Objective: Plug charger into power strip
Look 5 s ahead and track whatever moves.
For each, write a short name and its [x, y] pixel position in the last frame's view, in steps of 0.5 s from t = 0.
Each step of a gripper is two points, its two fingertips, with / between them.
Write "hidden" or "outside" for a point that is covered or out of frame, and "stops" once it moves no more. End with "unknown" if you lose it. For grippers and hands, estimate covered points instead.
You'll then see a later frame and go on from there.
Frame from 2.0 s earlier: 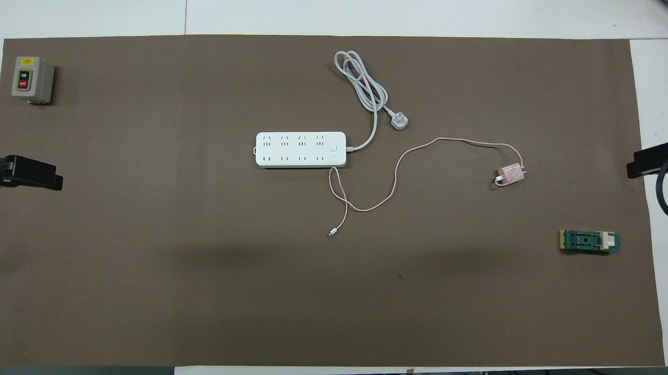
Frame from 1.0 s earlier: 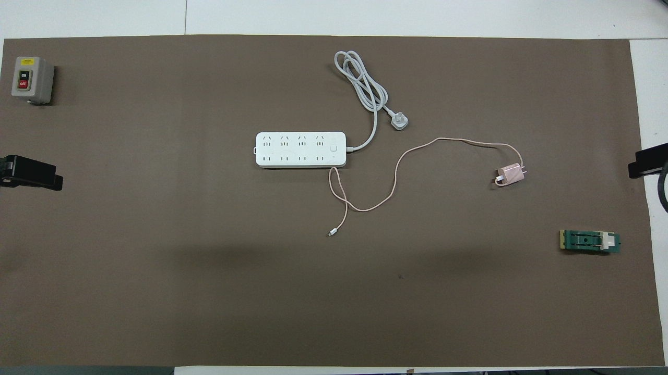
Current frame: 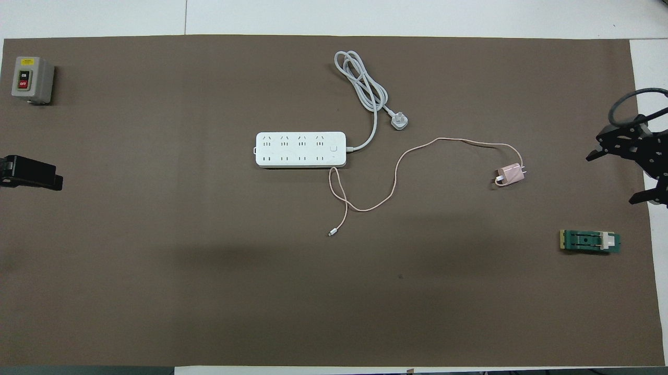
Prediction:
robot's left gripper: [54, 183]/outside [54, 183]/outside [54, 183]/outside [54, 183]/outside [54, 183]/outside [54, 184]/outside [66, 180]/[12, 183] [99, 153]/[63, 162] [159, 151]/[136, 164] [184, 146]/[168, 163] [223, 143]/[217, 160]
robot's right gripper: [634, 197]/[593, 158] [588, 180]/[565, 138] [568, 174]/[553, 134] [555, 184]/[540, 147] [541, 185]/[528, 149] [531, 190]/[517, 156] [521, 186]/[508, 152] [514, 189]/[501, 156] [507, 178]/[501, 159] [508, 176]/[503, 159] [497, 180]/[491, 163]

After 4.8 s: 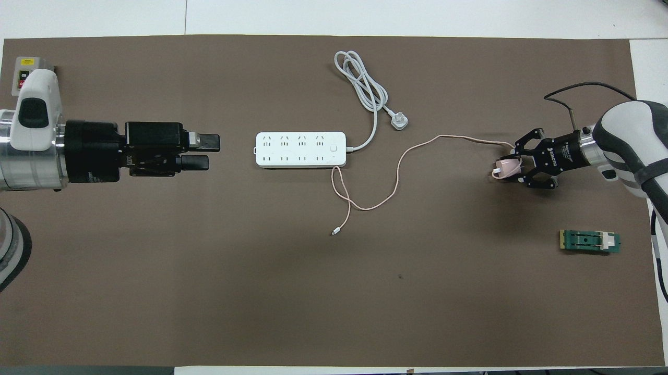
pink charger with cable: [508, 168] [493, 170] [464, 165] [429, 168] [405, 172] [370, 173] [354, 168] [351, 163] [346, 166] [340, 170] [340, 170]
robot's left gripper: [216, 142]/[205, 161] [229, 134]/[228, 152] [239, 124]/[243, 142] [253, 116]/[263, 135] [282, 134]/[291, 146] [327, 147]/[326, 157] [327, 147]/[327, 157] [326, 151]/[326, 162] [331, 152]/[330, 162] [331, 150]/[330, 161] [336, 153]/[335, 162]
robot's right gripper: [507, 177]/[502, 159] [490, 181]/[484, 163] [465, 176]/[460, 157] [427, 180]/[422, 160] [404, 187]/[399, 164] [370, 187]/[366, 164] [348, 184]/[346, 160] [348, 177]/[346, 153] [340, 183]/[337, 158] stops

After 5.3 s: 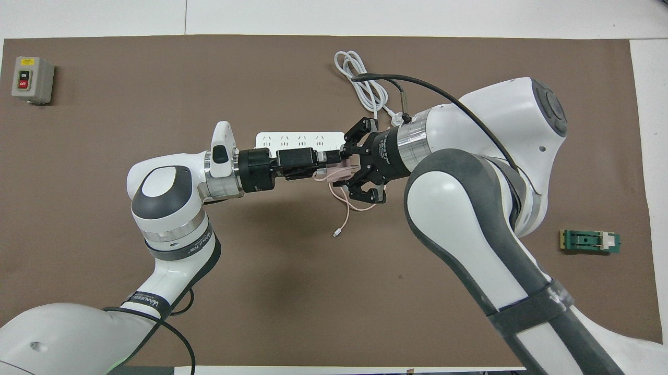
pink charger with cable: [340, 170] [340, 170] [340, 170] [340, 170] [340, 170] [340, 170] [330, 160] [315, 144] [287, 131] [214, 134] [152, 161]
robot's left gripper: [338, 155]/[336, 162] [337, 157]/[335, 165] [337, 162]/[335, 168] [339, 163]/[337, 169] [342, 163]/[341, 167] [342, 164]/[342, 166] [343, 166]/[342, 169] [326, 153]/[326, 156] [300, 124]/[297, 127] [217, 130]/[212, 132] [156, 162]/[146, 164]
robot's right gripper: [337, 183]/[335, 159] [337, 183]/[335, 159] [338, 183]/[335, 159] [337, 183]/[335, 159] [337, 182]/[335, 158] [337, 183]/[335, 156] [342, 190]/[338, 143] [357, 178]/[354, 130] [406, 162]/[404, 110] [460, 155]/[456, 101] [503, 158]/[486, 108]

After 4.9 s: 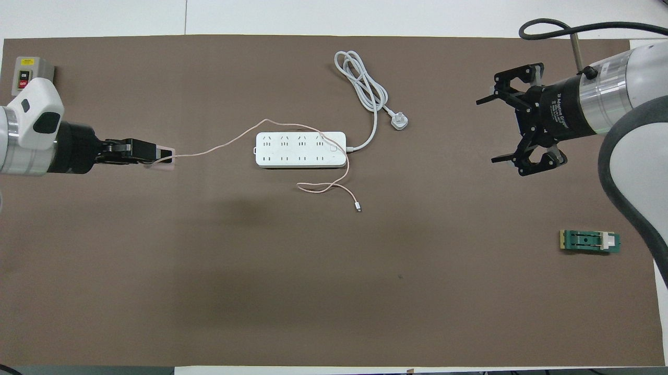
pink charger with cable: [162, 157] [98, 183] [33, 187] hidden hidden [15, 116] [57, 118] [131, 134] [192, 134] [235, 135] [253, 135]
robot's left gripper: [165, 157]/[156, 159] [103, 182]/[90, 185] [28, 188]/[13, 190] outside outside outside [64, 113]/[67, 129] [132, 131]/[137, 146] [195, 129]/[198, 143] [239, 131]/[241, 144] [247, 130]/[247, 142]
robot's right gripper: [497, 157]/[482, 105] [546, 157]/[509, 122] [591, 148]/[542, 136] [636, 160]/[580, 163] [662, 186]/[600, 190] outside/[608, 192] stops

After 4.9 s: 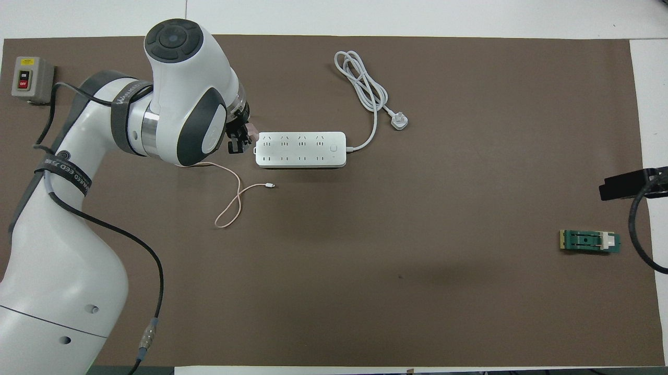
pink charger with cable: [249, 132] [274, 147] [268, 150] [263, 153] [262, 155] stops
robot's left gripper: [246, 129]/[246, 141] [272, 142]/[271, 154] [270, 148]/[269, 160] [259, 146]/[258, 158] [258, 150]/[257, 162] stops

